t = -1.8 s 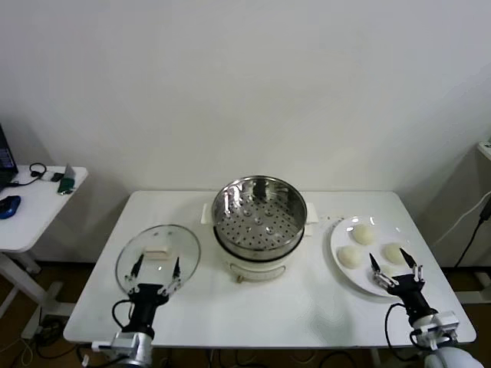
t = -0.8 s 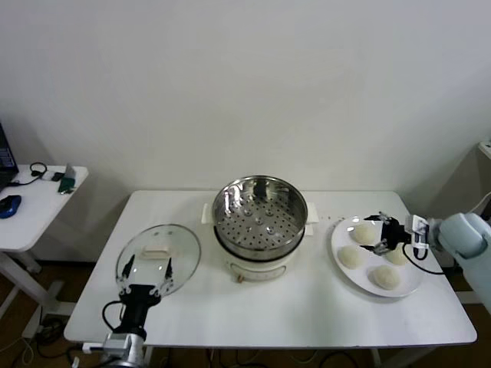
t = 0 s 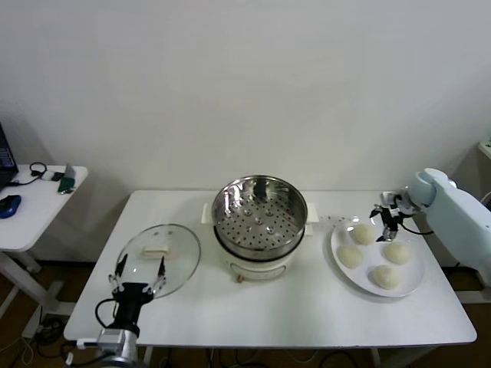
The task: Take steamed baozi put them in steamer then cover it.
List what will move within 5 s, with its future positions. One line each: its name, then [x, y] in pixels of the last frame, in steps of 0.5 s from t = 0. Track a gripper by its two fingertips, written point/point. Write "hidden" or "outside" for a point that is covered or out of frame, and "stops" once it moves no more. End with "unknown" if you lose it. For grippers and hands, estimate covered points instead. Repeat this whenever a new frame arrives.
white baozi: [364, 234] [362, 234] [362, 233] [362, 223] [340, 187] [295, 159] [262, 183] [262, 193] [262, 203] stops
robot's left gripper: [126, 254]/[161, 257] [127, 252]/[162, 255] [126, 253]/[161, 255] [124, 255]/[160, 257] [125, 255]/[161, 258] [127, 261]/[162, 263] [124, 262]/[159, 265] [124, 263]/[159, 266] [124, 264]/[159, 267] [127, 263]/[162, 267] [131, 262]/[166, 266]
robot's right gripper: [371, 220]/[377, 243] [364, 223]/[371, 246] [364, 225]/[370, 245] [364, 213]/[370, 232] [332, 163]/[345, 182] [277, 158]/[298, 169] [253, 186]/[275, 190] [253, 201]/[276, 204] [253, 196]/[280, 199] [279, 174]/[303, 191] [344, 198]/[356, 224]

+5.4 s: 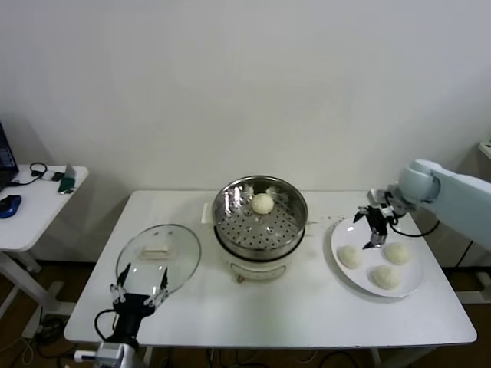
white baozi: [350, 256] [350, 256] [350, 256] [351, 252] [348, 226] [316, 183] [273, 185] [247, 212] [242, 222] stops
robot's right gripper: [359, 231]/[367, 258] [357, 243]/[363, 269] [349, 246]/[355, 270] [352, 246]/[356, 267] [348, 207]/[351, 227] [307, 168]/[310, 189] [263, 182]/[266, 203] [244, 208]/[248, 228] [241, 211]/[246, 235] [264, 194]/[270, 219] [329, 198]/[340, 224]

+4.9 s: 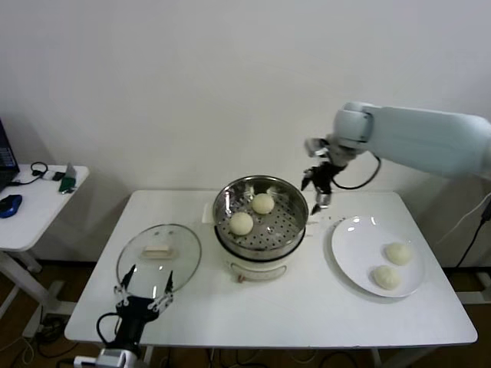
white baozi: [386, 277] [386, 277] [386, 277] [386, 277] [383, 274] [381, 272] [347, 242] [314, 211] [290, 210] [273, 229] [266, 237]
robot's left gripper: [134, 265]/[170, 271] [133, 268]/[169, 273] [133, 271]/[169, 277] [133, 274]/[169, 279] stops
robot's right gripper: [316, 193]/[325, 219] [367, 231]/[380, 257] [384, 257]/[397, 284] [384, 265]/[397, 291] [383, 266]/[395, 288] [379, 260]/[391, 281] [352, 213]/[370, 230] [307, 192]/[331, 202] [268, 213]/[293, 214] [259, 236]/[283, 234] [254, 236]/[284, 233]

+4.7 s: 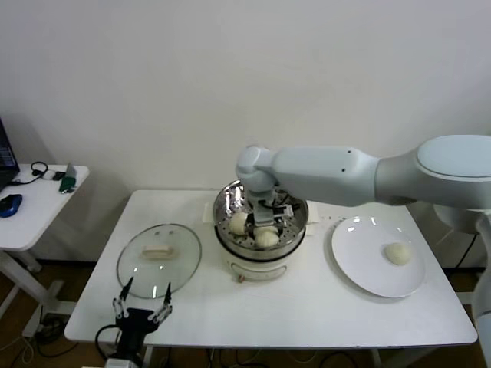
white baozi: [397, 253] [397, 253] [397, 253] [397, 253] [397, 253] [397, 253] [397, 253] [392, 244] [367, 218] [319, 183] [291, 191]
robot's left gripper: [132, 277]/[168, 283] [132, 277]/[169, 282] [136, 276]/[172, 281] [134, 278]/[170, 284] [133, 278]/[168, 284] [133, 279]/[168, 285] [134, 281]/[169, 286] [136, 280]/[171, 286] [142, 277]/[177, 283] [155, 276]/[190, 284] [155, 276]/[189, 285]
robot's right gripper: [256, 238]/[283, 236] [257, 227]/[287, 225] [311, 193]/[338, 208] [372, 210]/[389, 233] [396, 232]/[409, 256] [399, 241]/[410, 265] [396, 242]/[406, 266] [398, 243]/[405, 262] [368, 201]/[372, 221] [318, 168]/[321, 188] [291, 184]/[295, 204]

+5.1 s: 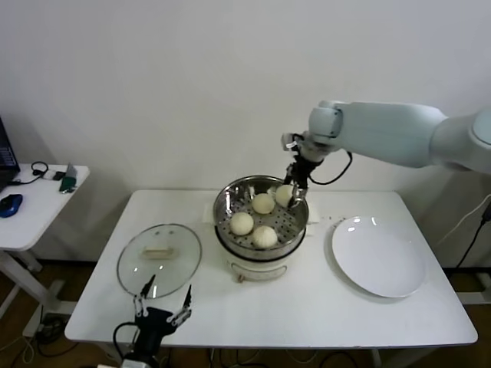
white baozi: [287, 195] [286, 215] [286, 217] stops
robot's left gripper: [154, 275]/[189, 285] [153, 275]/[188, 285] [153, 274]/[188, 284] [153, 274]/[187, 284] [147, 262]/[182, 271] [145, 255]/[181, 264] [137, 251]/[171, 264] [142, 250]/[158, 270] [147, 238]/[151, 258] [149, 233]/[152, 252] [155, 227]/[158, 245]
robot's right gripper: [288, 189]/[292, 209] [288, 208]/[293, 228] [286, 202]/[292, 226] [294, 185]/[298, 210] [308, 161]/[302, 187] [333, 172]/[315, 191] [371, 198]/[346, 208] [399, 237]/[371, 242] [405, 255]/[376, 258] [405, 258]/[376, 262] [404, 262]/[374, 265]

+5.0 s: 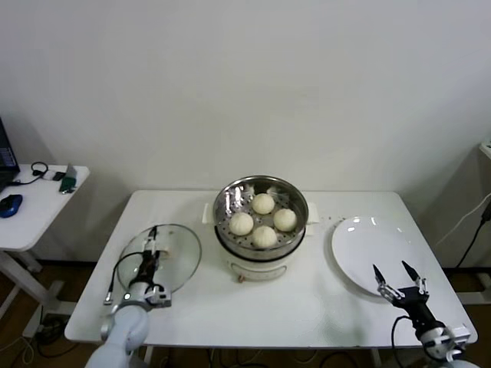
glass lid with cream handle: [159, 261] [157, 259] [152, 257] [138, 249] [131, 233] [179, 216] [226, 204] [254, 207] [262, 211] stops
robot's left gripper: [155, 227]/[158, 245] [156, 229]/[158, 241] [154, 233]/[155, 235] [135, 225]/[135, 226] [116, 204]/[117, 205] [164, 183]/[165, 185] [226, 174]/[226, 176] [259, 177]/[259, 180] [263, 181]/[263, 183] [260, 183]/[260, 185] [258, 184]/[258, 186]
robot's right gripper: [404, 262]/[374, 265] [402, 264]/[372, 268] [402, 263]/[372, 267] [403, 259]/[374, 264] [397, 251]/[368, 257] [392, 245]/[364, 250] [400, 246]/[371, 252] [404, 249]/[375, 254] stops

